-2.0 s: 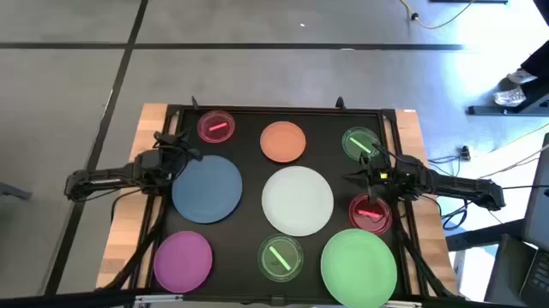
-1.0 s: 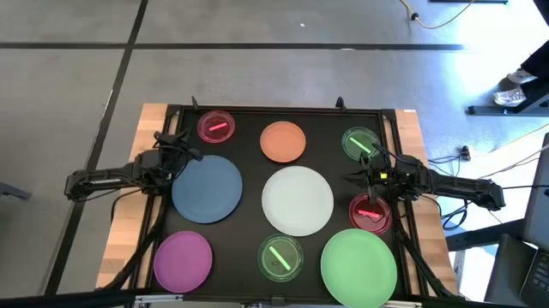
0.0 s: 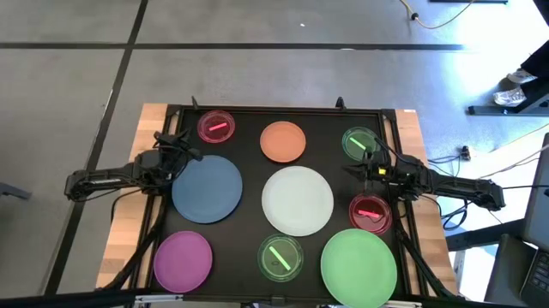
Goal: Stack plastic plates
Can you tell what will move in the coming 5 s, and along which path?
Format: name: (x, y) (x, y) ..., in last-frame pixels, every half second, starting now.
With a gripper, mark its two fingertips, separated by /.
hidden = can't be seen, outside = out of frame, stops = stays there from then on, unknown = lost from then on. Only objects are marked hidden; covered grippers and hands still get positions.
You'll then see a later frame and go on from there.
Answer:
left gripper: (202, 157)/(202, 155) (209, 156)/(208, 154) (217, 162)/(217, 159) (226, 170)/(226, 168) (235, 175)/(235, 173) (236, 189)/(236, 187) (240, 203)/(240, 200) (252, 220)/(253, 217) (259, 226)/(260, 223) stops
right gripper: (341, 169)/(341, 166) (341, 167)/(341, 165) (340, 168)/(340, 165) (337, 171)/(337, 168) (330, 178)/(330, 175) (325, 218)/(324, 215) (331, 240)/(330, 237) (336, 247)/(337, 242) (340, 244)/(343, 236) (339, 239)/(343, 231) (339, 239)/(342, 232)

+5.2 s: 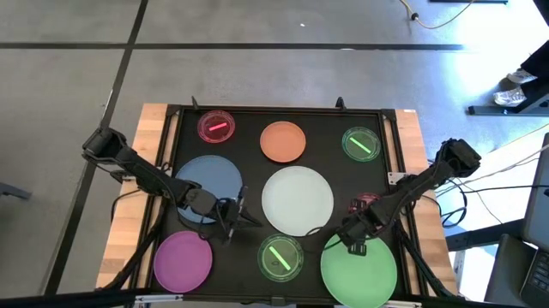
light green plate: (359, 269) (359, 269) (351, 273) (336, 254) (312, 217) (297, 188) (298, 196) stops
left gripper: (261, 227)/(262, 224) (262, 226)/(262, 224) (262, 226)/(262, 224) (262, 226)/(262, 223) (261, 227)/(262, 224) (260, 229)/(261, 227) (260, 229)/(261, 227) (259, 230)/(259, 228) (257, 231)/(258, 228) (260, 222)/(260, 220) (262, 214)/(262, 211)
right gripper: (340, 241)/(342, 234) (341, 240)/(343, 237) (341, 242)/(343, 240) (336, 222)/(338, 220) (320, 185)/(321, 183) (311, 161)/(312, 158) (311, 169)/(312, 166) (309, 169)/(310, 164) (307, 169)/(308, 163) (310, 203)/(310, 193) (312, 237)/(311, 223)

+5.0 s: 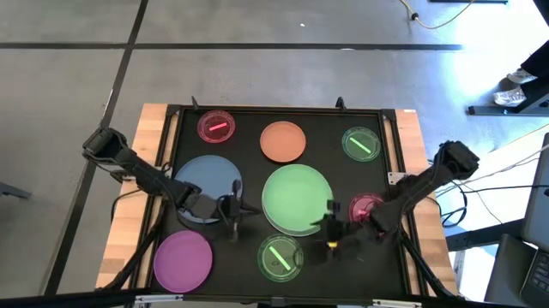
light green plate: (298, 198) (298, 198) (302, 196) (317, 211) (345, 248) (357, 263) stops
left gripper: (262, 214)/(262, 211) (261, 225)/(263, 216) (267, 227)/(269, 217) (268, 228)/(270, 218) (268, 228)/(270, 218) (266, 230)/(269, 220) (263, 233)/(267, 223) (252, 229)/(252, 219) (241, 225)/(236, 215) (232, 219)/(227, 212) (229, 209)/(226, 206)
right gripper: (312, 237)/(311, 223) (309, 234)/(308, 222) (307, 229)/(308, 223) (320, 243)/(321, 240) (349, 278)/(350, 276) (357, 293)/(359, 289) (348, 290)/(351, 284) (321, 264)/(322, 256) (293, 238)/(293, 228) (281, 228)/(280, 217) (292, 244)/(291, 234)

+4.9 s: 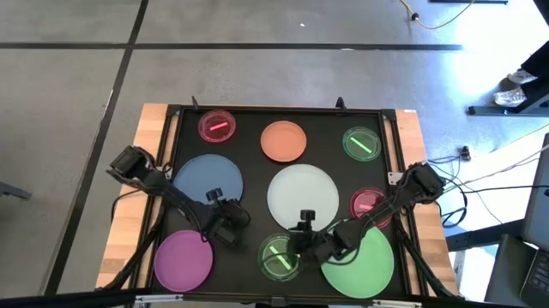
blue plate: (208, 187) (230, 177) (251, 179) (280, 187) (295, 193) stops
left gripper: (228, 213)/(226, 209) (237, 207)/(234, 205) (249, 211)/(246, 210) (270, 217)/(267, 216) (282, 224)/(279, 223) (285, 227)/(281, 224) (287, 228)/(281, 224) (272, 244)/(267, 233) (260, 260)/(258, 249) (252, 256)/(252, 246) (246, 253)/(247, 244)
right gripper: (289, 240)/(288, 229) (305, 261)/(303, 249) (320, 281)/(319, 266) (323, 283)/(321, 267) (323, 282)/(321, 267) (323, 282)/(321, 267) (323, 282)/(321, 267) (323, 283)/(322, 268) (323, 287)/(324, 272) (328, 287)/(329, 273) (332, 286)/(333, 274)

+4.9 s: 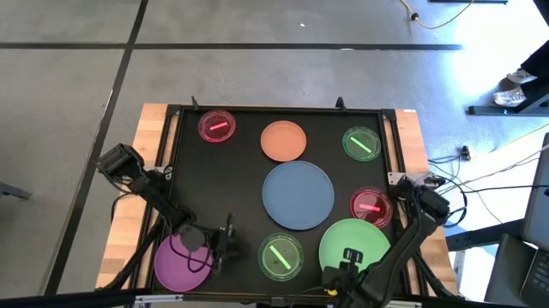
light green plate: (356, 258) (356, 258) (355, 253) (351, 245) (328, 230) (308, 204) (301, 193) (301, 186) (308, 179) (310, 178) (305, 185)
right gripper: (332, 286)/(333, 274) (332, 287)/(333, 277) (335, 281)/(336, 278) (338, 274)/(340, 272) (329, 263)/(331, 261) (311, 238)/(314, 236) (305, 227)/(307, 225) (305, 219)/(307, 217) (312, 211)/(315, 209) (315, 209)/(317, 207) (311, 215)/(313, 213)

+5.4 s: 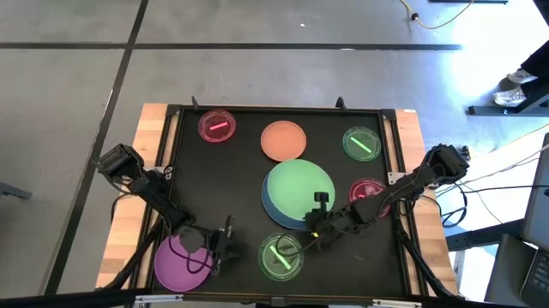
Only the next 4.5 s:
small orange plate: (283, 141) (283, 141) (283, 141) (283, 141) (283, 141) (283, 141) (280, 142) (279, 137) (285, 146) (290, 171)
left gripper: (246, 256)/(248, 247) (255, 234)/(255, 225) (271, 200)/(269, 191) (274, 149)/(276, 140) (268, 140)/(273, 133) (266, 137)/(271, 131) (264, 134)/(268, 130) (263, 127)/(265, 125) (266, 136)/(269, 133) (271, 158)/(274, 156)
right gripper: (307, 221)/(309, 217) (310, 238)/(310, 230) (317, 254)/(316, 243) (313, 247)/(313, 236) (305, 223)/(305, 213) (300, 215)/(300, 206) (301, 217)/(301, 207) (301, 217)/(301, 208) (301, 220)/(301, 210) (314, 230)/(315, 220)

